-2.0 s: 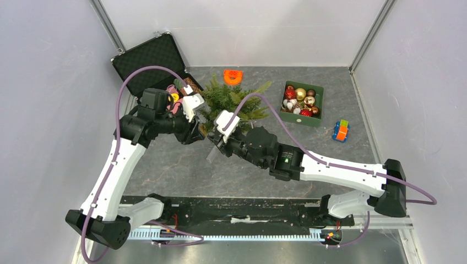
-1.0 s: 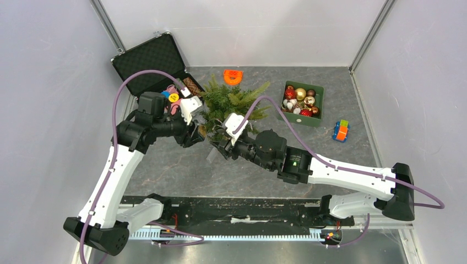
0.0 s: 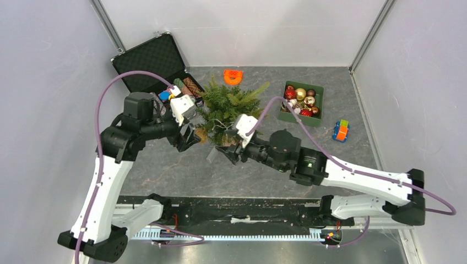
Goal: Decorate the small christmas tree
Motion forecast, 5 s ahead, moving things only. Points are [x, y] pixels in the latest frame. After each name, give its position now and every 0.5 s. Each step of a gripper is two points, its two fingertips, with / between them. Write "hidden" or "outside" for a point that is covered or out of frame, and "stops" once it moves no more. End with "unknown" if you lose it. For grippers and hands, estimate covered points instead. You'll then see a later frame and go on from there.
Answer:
white cotton sprig: [293, 106] [293, 106] [293, 106] [293, 106] [293, 106] [292, 106] [292, 107] [292, 107] [293, 107] [280, 85] [245, 80]
left gripper: [200, 141]/[196, 125] [193, 137]/[190, 124] [187, 131]/[185, 121] [179, 125]/[182, 110] [181, 123]/[185, 109] [182, 124]/[186, 109] [184, 124]/[187, 109] [185, 125]/[188, 109] [185, 125]/[188, 110] [185, 125]/[186, 112] [186, 126]/[185, 114]
right gripper: [216, 148]/[225, 133] [269, 118]/[275, 107] [311, 91]/[315, 85] [299, 95]/[305, 93] [285, 93]/[293, 91] [286, 97]/[294, 96] [287, 102]/[295, 101] [288, 107]/[295, 105] [292, 105]/[296, 104] [280, 78]/[283, 76] [242, 69]/[243, 67]

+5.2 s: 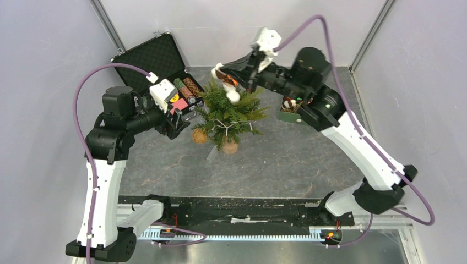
white cotton sprig: [226, 82] [223, 86] [221, 90] stops
white cotton sprig: [290, 105] hidden hidden hidden [290, 105] [290, 105] [290, 105] [290, 104] [297, 96] [293, 87] [267, 104]
left gripper: [188, 126]/[185, 114] [191, 127]/[187, 115] [194, 128]/[188, 116] [192, 127]/[187, 115] [186, 124]/[185, 111] [181, 120]/[183, 106] [181, 120]/[183, 106] [181, 120]/[183, 106] [181, 120]/[183, 105] [188, 117]/[184, 103] [195, 119]/[185, 105]
right gripper: [220, 70]/[220, 67] [217, 80]/[219, 76] [214, 87]/[219, 78] [246, 83]/[256, 65] [303, 91]/[309, 84] [297, 105]/[303, 103] [294, 104]/[300, 102] [294, 104]/[298, 102] [302, 95]/[305, 93] [298, 87]/[300, 84] [272, 105]/[273, 101]

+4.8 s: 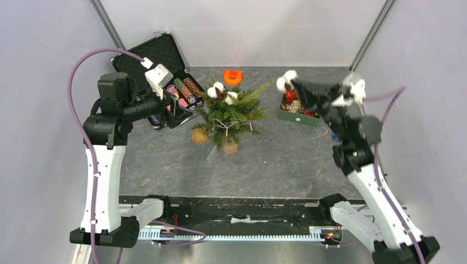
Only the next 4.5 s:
white cotton sprig: [287, 82] [244, 118] [234, 112] [232, 112] [235, 111] stops
left gripper: [193, 115]/[184, 101] [199, 125]/[189, 110] [201, 129]/[191, 114] [201, 129]/[191, 114] [202, 129]/[191, 115] [202, 130]/[192, 115] [201, 131]/[191, 116] [195, 125]/[188, 112] [181, 127]/[179, 114] [175, 134]/[174, 122]
right gripper: [291, 83]/[293, 79] [249, 120]/[250, 117] [237, 115]/[238, 112] [236, 118]/[236, 113] [239, 121]/[241, 110] [241, 127]/[247, 111] [242, 132]/[248, 110] [250, 129]/[263, 104] [285, 129]/[295, 110] [306, 143]/[308, 130]

